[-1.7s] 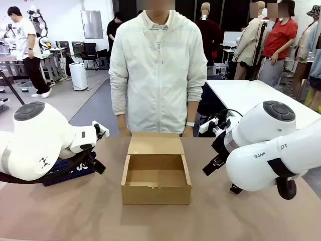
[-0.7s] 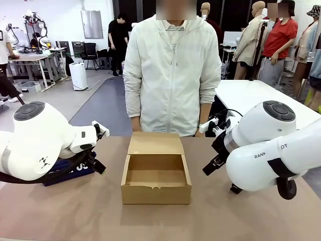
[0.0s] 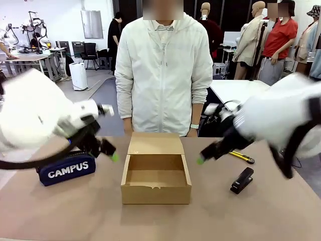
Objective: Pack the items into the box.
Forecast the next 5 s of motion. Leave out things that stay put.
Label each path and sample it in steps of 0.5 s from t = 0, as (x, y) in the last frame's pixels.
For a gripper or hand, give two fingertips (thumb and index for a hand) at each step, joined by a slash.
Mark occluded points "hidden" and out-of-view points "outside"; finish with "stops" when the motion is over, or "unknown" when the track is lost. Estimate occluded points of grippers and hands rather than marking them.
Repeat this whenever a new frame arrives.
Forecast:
hand on the left: (132, 136)/(129, 141) (132, 135)/(129, 141) (132, 135)/(129, 141) (131, 135)/(128, 141) (128, 137)/(125, 142) (126, 137)/(122, 142) (123, 137)/(119, 143) (127, 136)/(124, 142) (131, 136)/(128, 141) stops
hand on the right: (186, 138)/(190, 144) (186, 137)/(190, 142) (191, 135)/(196, 140) (214, 133)/(225, 140) (217, 135)/(230, 144) (216, 135)/(230, 143) (216, 134)/(229, 142) (204, 135)/(213, 141) (193, 136)/(198, 140) (192, 138)/(196, 142) (189, 138)/(193, 143)
robot's left gripper: (116, 159)/(99, 155) (39, 84)/(35, 104) outside outside outside stops
robot's right gripper: (215, 158)/(200, 163) (306, 123)/(307, 101) outside outside outside outside (301, 129)/(283, 117) (302, 130)/(284, 118) (283, 142)/(263, 135) (259, 144)/(240, 144) (253, 145)/(235, 145)

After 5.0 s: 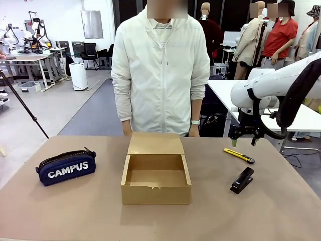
yellow utility knife: (239, 156) (239, 156) (239, 156) (239, 156) (239, 156) (239, 156) (239, 156) (239, 156) (239, 156) (241, 153) (251, 132)
robot's right gripper: (253, 145)/(235, 145) (249, 146)/(235, 149) (242, 143)/(234, 150) (241, 147)/(234, 155) (243, 149)/(236, 157) (242, 149)/(236, 158) (242, 151)/(237, 159) (241, 154)/(239, 158) (241, 154)/(239, 157) (242, 151)/(241, 154) (253, 132)/(251, 134)

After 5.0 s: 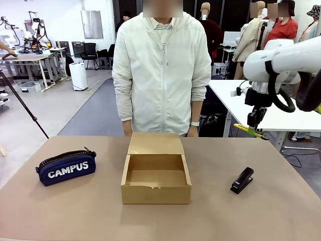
yellow utility knife: (251, 132) (225, 125) (198, 118) (165, 137) (161, 148) (161, 156) (159, 169) (156, 181) stops
robot's right gripper: (253, 132)/(251, 134) (252, 133)/(250, 135) (197, 118)/(196, 120) (158, 140)/(158, 143) (165, 145)/(165, 149) (164, 150)/(163, 154) (156, 172)/(155, 176) (157, 170)/(156, 176) (159, 160)/(156, 172) (212, 152)/(211, 155) (293, 177)/(302, 168)

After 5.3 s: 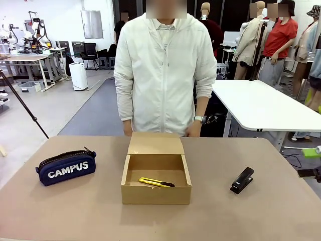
hand on the left: (133, 136)/(130, 142) (135, 135)/(132, 141) (135, 135)/(131, 140) (126, 136)/(122, 142) (122, 137)/(119, 143) (122, 137)/(119, 143) (130, 137)/(126, 142) (132, 136)/(129, 142) stops
hand on the right: (186, 134)/(190, 140) (206, 133)/(212, 137) (215, 146)/(234, 156) (214, 152)/(235, 162) (213, 150)/(233, 160) (211, 148)/(230, 157) (201, 137)/(210, 145) (186, 135)/(191, 140) (183, 135)/(188, 140) (184, 137)/(188, 142) (189, 139)/(193, 144)
robot's right gripper: (299, 173)/(304, 153) (300, 173)/(306, 156) (301, 173)/(307, 156) (301, 173)/(307, 156) (286, 171)/(280, 156) (256, 167)/(233, 163) (269, 173)/(243, 172) (264, 174)/(241, 175) (259, 171)/(237, 173) (251, 163)/(239, 173) (245, 169)/(253, 185)

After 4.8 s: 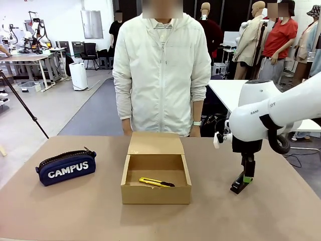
black stapler: (242, 181) (242, 181) (242, 181) (242, 181) (242, 181) (243, 182) (244, 182) (257, 170) (285, 161) (243, 148) (193, 141)
robot's right gripper: (246, 165)/(246, 180) (246, 171)/(262, 187) (244, 169)/(259, 185) (234, 171)/(252, 185) (232, 177)/(252, 190) (239, 182)/(251, 190) (241, 183)/(248, 188) (251, 173)/(259, 179) (281, 161)/(290, 167) (265, 155)/(272, 161) (181, 138)/(184, 143)

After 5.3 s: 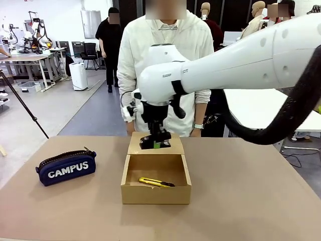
black stapler: (155, 142) (153, 143) (150, 161) (151, 179) (155, 184) stops
hand on the left: (135, 136)/(132, 142) (135, 136)/(132, 142) (135, 136)/(132, 142) (135, 136)/(132, 142) (135, 136)/(132, 142) (134, 136)/(131, 142) (134, 136)/(131, 142) (134, 136)/(131, 142) (139, 133)/(136, 140) (128, 130)/(122, 139) (104, 127)/(94, 139)
hand on the right: (190, 140)/(194, 145) (190, 140)/(193, 145) (190, 140)/(193, 145) (190, 140)/(193, 145) (189, 140)/(193, 145) (189, 140)/(192, 145) (188, 140)/(192, 145) (187, 140)/(191, 145) (185, 139)/(188, 144) (182, 138)/(186, 144) (180, 137)/(184, 143)
robot's right gripper: (155, 142)/(157, 147) (152, 143)/(155, 149) (149, 165)/(151, 170) (149, 173)/(150, 178) (148, 169)/(151, 179) (158, 160)/(162, 171) (219, 139)/(225, 138) (285, 177)/(297, 168) (287, 172)/(298, 160) stops

